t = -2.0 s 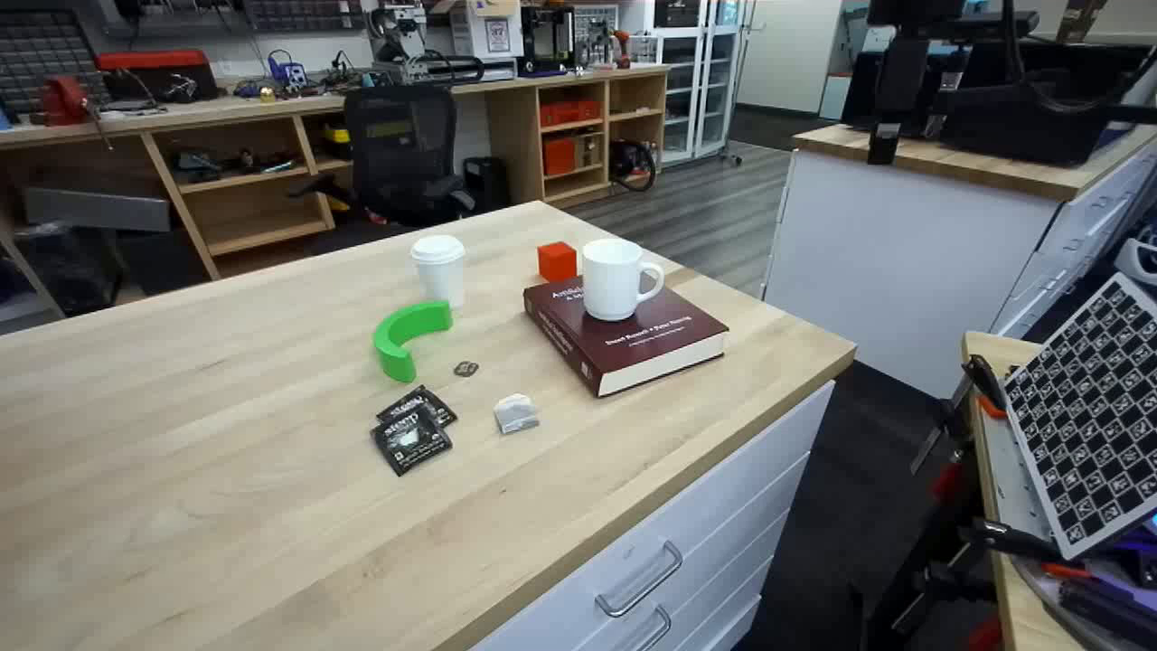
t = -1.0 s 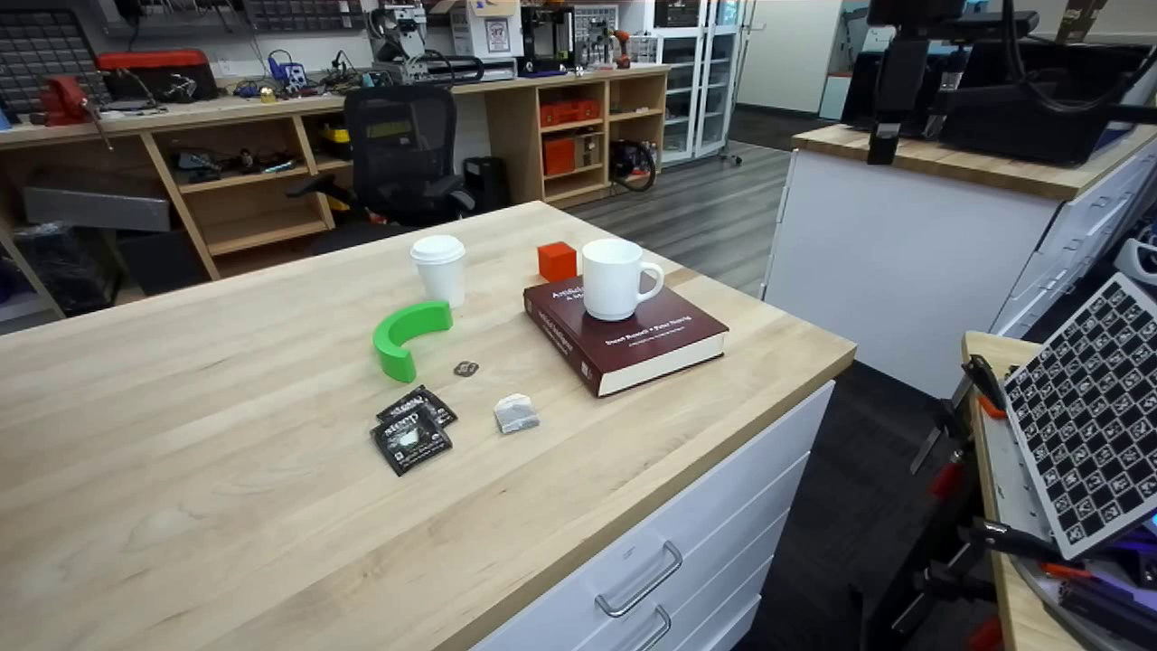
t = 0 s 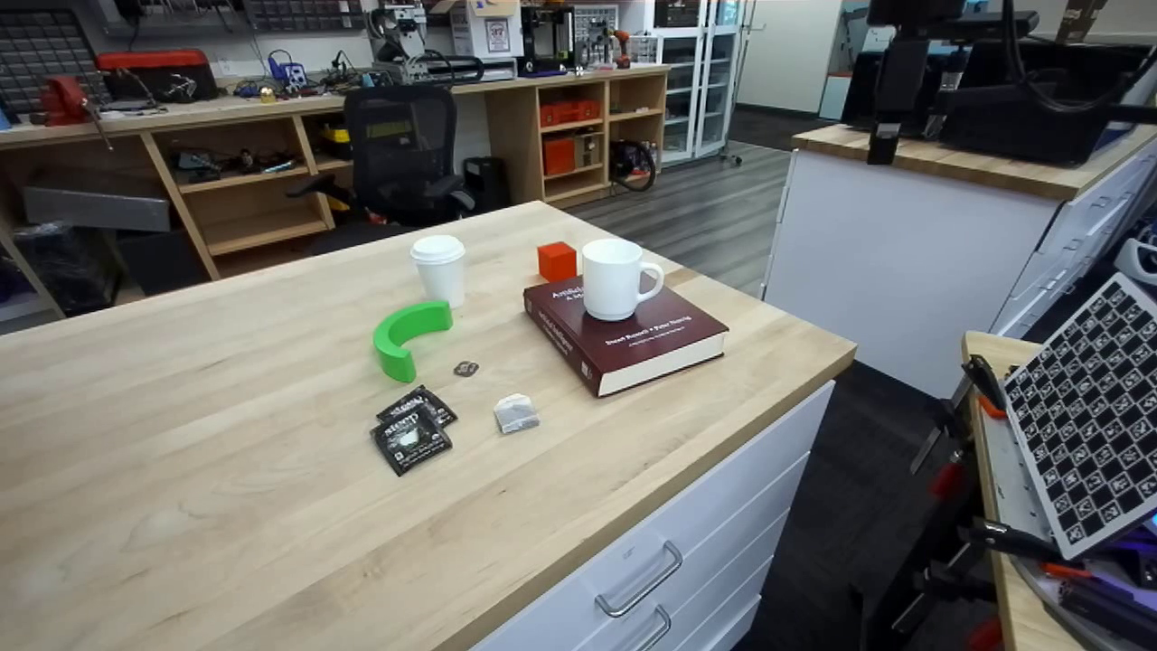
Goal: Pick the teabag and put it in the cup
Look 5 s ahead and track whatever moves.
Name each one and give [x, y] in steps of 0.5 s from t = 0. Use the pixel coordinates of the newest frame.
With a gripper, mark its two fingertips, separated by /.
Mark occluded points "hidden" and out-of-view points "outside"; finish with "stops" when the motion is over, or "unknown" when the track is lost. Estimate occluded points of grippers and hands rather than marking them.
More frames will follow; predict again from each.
gripper: [877, 143]/[876, 161] [856, 162]/[857, 182] [850, 172]/[852, 194] [801, 215]/[803, 244] [713, 293]/[715, 333] [670, 299]/[671, 344] [662, 355]/[669, 407] [615, 366]/[616, 418] [568, 374]/[563, 425] [550, 383]/[542, 434] [527, 370]/[515, 419]

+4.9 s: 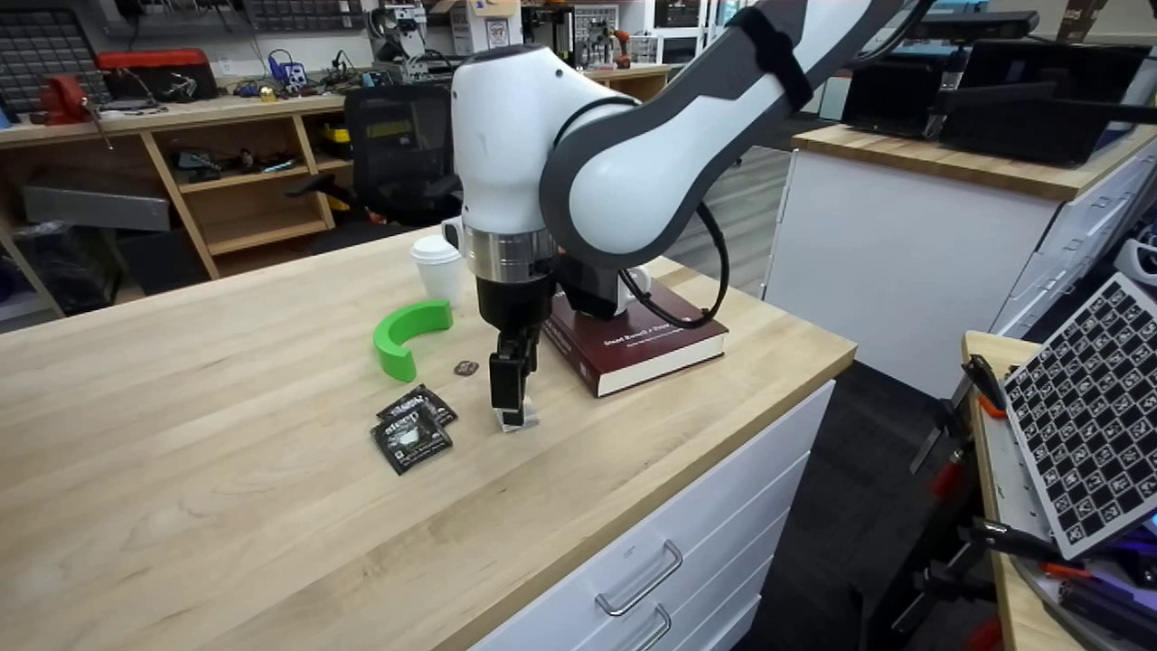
white teabag: [517, 414] [517, 414] [517, 414] [517, 414] [514, 417] [510, 423] [508, 427] [508, 428] [504, 430] [492, 418] [471, 376]
gripper: [529, 371]/[517, 421] [546, 375]/[537, 424] [551, 383]/[544, 434] [544, 390]/[538, 442] [540, 404]/[536, 460] [535, 419]/[532, 455] [535, 394]/[529, 449] [534, 401]/[528, 456] [523, 405]/[515, 460] [513, 413]/[508, 441] [507, 416]/[506, 423]

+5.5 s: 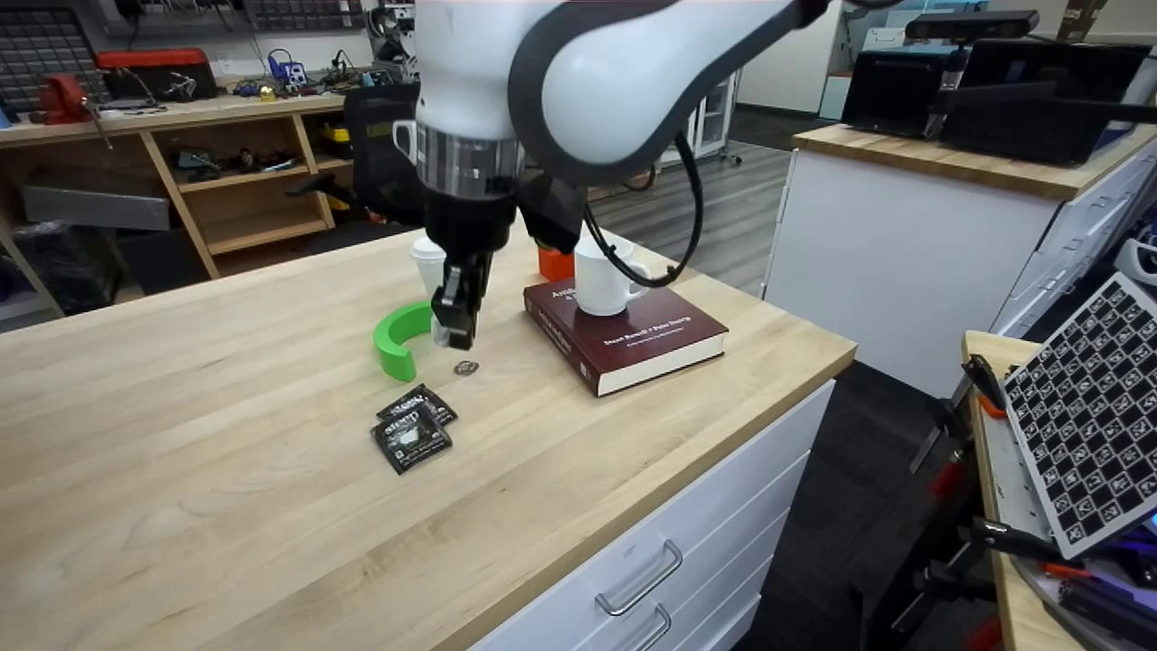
white teabag: [448, 331] [477, 139] [525, 151] [575, 178] [611, 199] [611, 208] [611, 217] [611, 222] hidden hidden hidden
gripper: [465, 340]/[463, 346] [483, 149]/[479, 152] [581, 149]/[577, 152] [620, 187]/[616, 190] [622, 209]/[618, 212] [624, 224]/[621, 228] [623, 230]/[620, 233] [621, 229]/[617, 233] [627, 217]/[610, 237] [631, 206]/[605, 236] [630, 207]/[605, 237]

